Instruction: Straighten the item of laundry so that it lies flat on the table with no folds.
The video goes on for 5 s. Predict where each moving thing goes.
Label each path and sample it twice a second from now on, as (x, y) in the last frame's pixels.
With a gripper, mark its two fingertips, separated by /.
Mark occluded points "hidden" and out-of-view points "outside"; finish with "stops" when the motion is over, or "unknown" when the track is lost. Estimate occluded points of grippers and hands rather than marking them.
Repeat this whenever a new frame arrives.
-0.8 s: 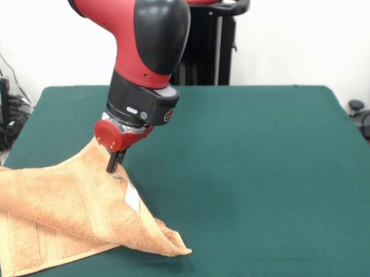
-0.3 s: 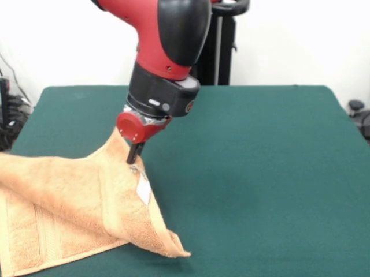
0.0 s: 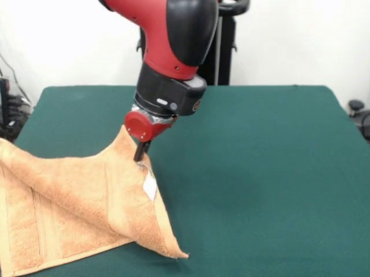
orange towel: (79, 202) (81, 199) (83, 196) (87, 195) (90, 194) (95, 193) (100, 192) (108, 193) (117, 193) (124, 191) (135, 189)
gripper: (138, 158)/(138, 158) (140, 148)/(140, 148) (147, 143)/(147, 143) (153, 143)/(153, 143) (158, 142)/(158, 142) (164, 139)/(164, 139) (165, 135)/(165, 135) (175, 135)/(175, 135) (187, 137)/(187, 137) (192, 138)/(192, 138) (208, 139)/(208, 139)

